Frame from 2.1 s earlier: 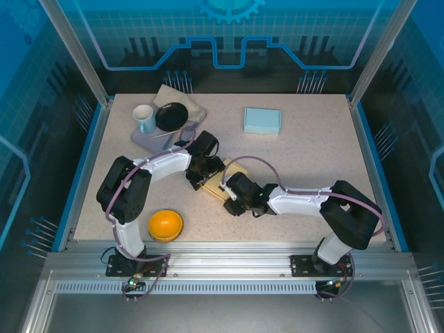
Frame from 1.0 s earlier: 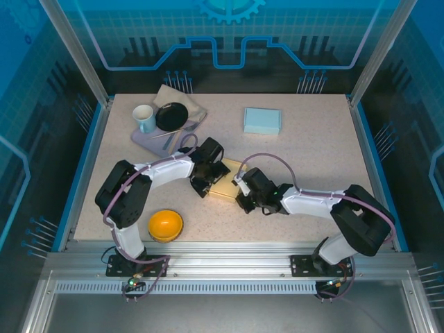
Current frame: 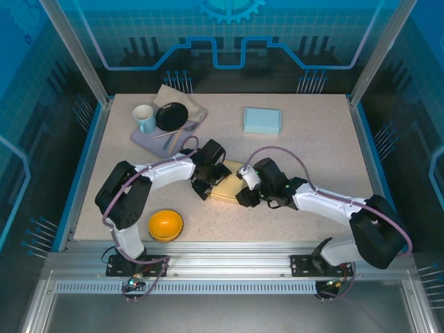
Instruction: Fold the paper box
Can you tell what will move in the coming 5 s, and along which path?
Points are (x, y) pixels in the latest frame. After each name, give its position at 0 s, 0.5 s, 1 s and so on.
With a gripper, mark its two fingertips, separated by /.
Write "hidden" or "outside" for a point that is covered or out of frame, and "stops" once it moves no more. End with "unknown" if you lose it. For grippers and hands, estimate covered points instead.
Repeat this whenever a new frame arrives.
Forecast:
yellow paper box: (229, 182) (229, 182) (227, 182) (227, 182) (226, 181) (227, 176) (226, 173) (225, 170) stops
robot's left gripper: (210, 195)/(226, 180) (210, 195)/(225, 179) (209, 195)/(225, 180) (209, 195)/(225, 180) (208, 195)/(224, 180) (207, 192)/(223, 177) (203, 178)/(221, 167) (198, 170)/(219, 163) (203, 151)/(224, 149) (191, 160)/(212, 154) (198, 168)/(218, 161)
robot's right gripper: (238, 197)/(242, 193) (249, 197)/(252, 195) (240, 204)/(243, 202) (239, 204)/(242, 202) (234, 204)/(234, 204) (233, 203)/(236, 202) (243, 190)/(249, 188) (250, 181)/(259, 177) (254, 172)/(264, 169) (243, 178)/(252, 173) (230, 196)/(240, 194)

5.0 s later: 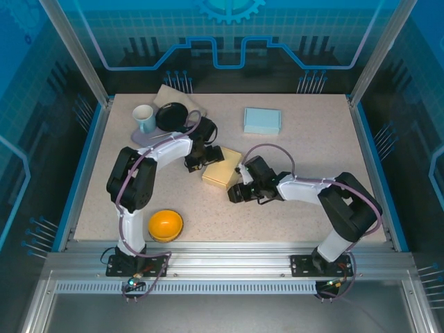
robot's left gripper: (198, 168)/(218, 161) (203, 170)/(221, 161) (204, 170)/(222, 160) (206, 171)/(223, 161) (208, 172)/(225, 160) stops
robot's right gripper: (230, 196)/(240, 194) (227, 188)/(236, 190) (229, 185)/(239, 187) (230, 191)/(238, 190) (233, 185)/(236, 184) (234, 186)/(241, 186) (238, 186)/(249, 185) (233, 183)/(242, 184) (233, 185)/(237, 185) (231, 186)/(235, 186) (233, 188)/(234, 188)

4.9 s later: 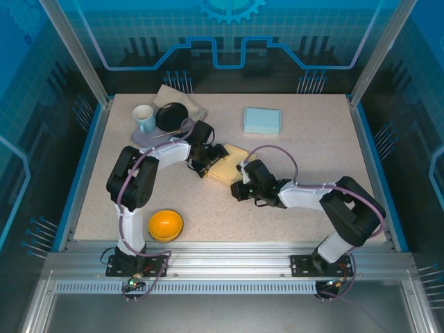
robot's left gripper: (210, 173)/(225, 160) (210, 173)/(225, 160) (210, 173)/(225, 160) (210, 173)/(224, 159) (209, 173)/(224, 159) (209, 172)/(225, 159) (195, 166)/(214, 153) (197, 186)/(216, 172) (206, 176)/(223, 164) (199, 177)/(219, 167) (198, 185)/(217, 172)
robot's right gripper: (232, 189)/(235, 189) (234, 188)/(234, 188) (235, 188)/(235, 188) (230, 198)/(238, 189) (238, 182)/(245, 174) (235, 182)/(239, 173) (250, 150)/(261, 145) (236, 146)/(245, 142) (238, 171)/(246, 168) (234, 169)/(244, 166) (234, 170)/(243, 168)

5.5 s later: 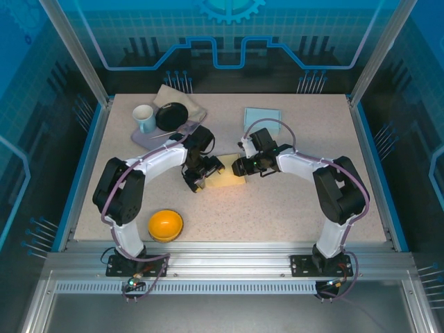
robot's left gripper: (202, 188)/(219, 174) (198, 185)/(217, 172) (202, 190)/(219, 177) (208, 186)/(217, 178) (213, 180)/(220, 174) (215, 178)/(218, 175) (217, 172)/(218, 172) (217, 172)/(218, 171) (209, 179)/(219, 170) (205, 180)/(215, 174) (204, 183)/(212, 179)
robot's right gripper: (235, 170)/(244, 168) (235, 170)/(244, 168) (235, 170)/(244, 168) (235, 174)/(244, 172) (237, 173)/(246, 172) (237, 173)/(246, 172) (237, 173)/(246, 172) (238, 169)/(247, 168) (240, 169)/(250, 168) stops

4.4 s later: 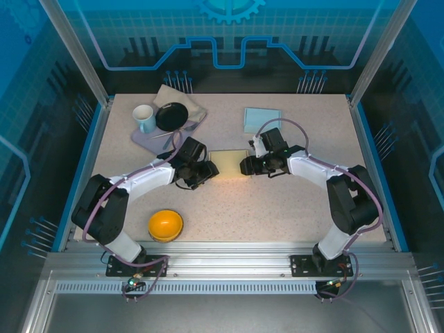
robot's left gripper: (203, 182)/(215, 175) (204, 183)/(212, 178) (204, 179)/(213, 175) (201, 172)/(214, 165) (205, 176)/(217, 169) (206, 178)/(217, 170) (206, 179)/(217, 170) (208, 180)/(218, 171) (209, 181)/(219, 171) stops

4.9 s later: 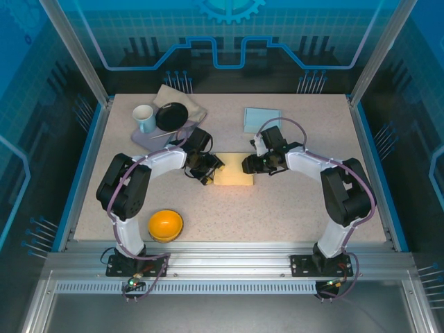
robot's right gripper: (245, 169)/(254, 168) (246, 169)/(256, 168) (246, 182)/(255, 181) (247, 183)/(253, 182) (249, 184)/(254, 183) (249, 184)/(253, 183) (250, 182)/(255, 181) (248, 182)/(254, 182) (247, 184)/(253, 184) (247, 182)/(253, 182) (248, 181)/(254, 180)

